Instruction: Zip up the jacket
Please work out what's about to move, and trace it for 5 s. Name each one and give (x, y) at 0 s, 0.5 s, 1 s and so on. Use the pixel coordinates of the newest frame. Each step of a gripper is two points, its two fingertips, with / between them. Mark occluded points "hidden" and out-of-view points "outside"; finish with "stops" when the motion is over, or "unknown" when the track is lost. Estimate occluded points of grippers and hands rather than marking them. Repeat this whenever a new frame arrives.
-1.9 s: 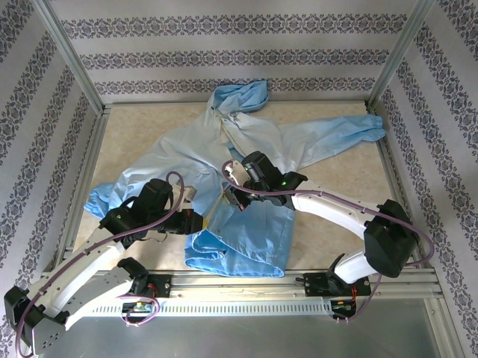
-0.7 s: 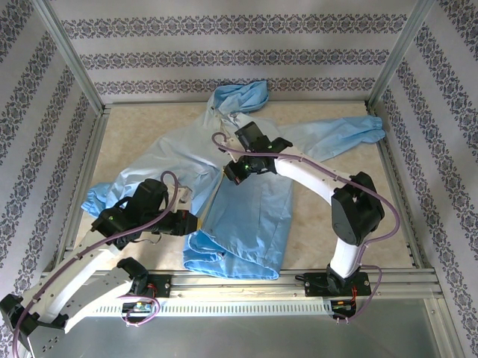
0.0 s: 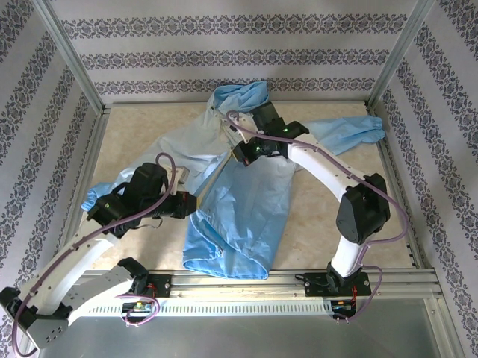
blue and white hooded jacket: (233, 174) (240, 164) (244, 181) (244, 178) (244, 175) (244, 172) (246, 171) (244, 175) (242, 180) (241, 180) (241, 173)
robot's left gripper: (197, 205)/(197, 205) (216, 149)/(216, 149) (188, 208)/(188, 208) (186, 221)/(186, 221) (173, 214)/(173, 214) (164, 174)/(164, 174) (164, 183)/(164, 183) (162, 213)/(162, 213) (153, 215)/(153, 215) (144, 188)/(144, 188) (122, 144)/(122, 144)
robot's right gripper: (238, 154)/(238, 153) (288, 109)/(288, 109) (264, 159)/(264, 159) (243, 135)/(243, 135) (249, 115)/(249, 115) (280, 95)/(280, 94) (286, 92)/(287, 92) (283, 117)/(283, 117) (288, 107)/(288, 107) (298, 105)/(298, 105) (315, 74)/(315, 74)

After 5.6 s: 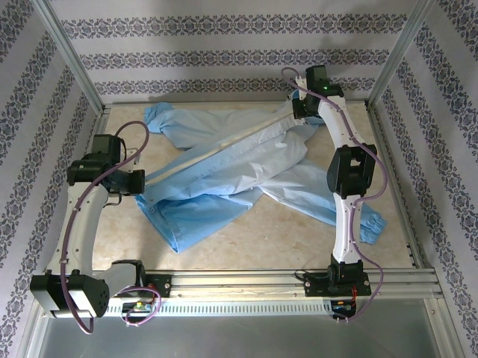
robot's left gripper: (140, 187)/(140, 187) (123, 179)/(140, 178) (98, 170)/(133, 171) (125, 177)/(153, 176) (124, 182)/(151, 178) (128, 182)/(154, 178) (132, 170)/(158, 167) (135, 171)/(160, 169) (136, 168)/(162, 166) stops
robot's right gripper: (302, 111)/(302, 111) (308, 97)/(321, 95) (313, 115)/(333, 114) (312, 160)/(340, 158) (310, 172)/(337, 171) (308, 169)/(334, 169) (311, 159)/(337, 161) stops

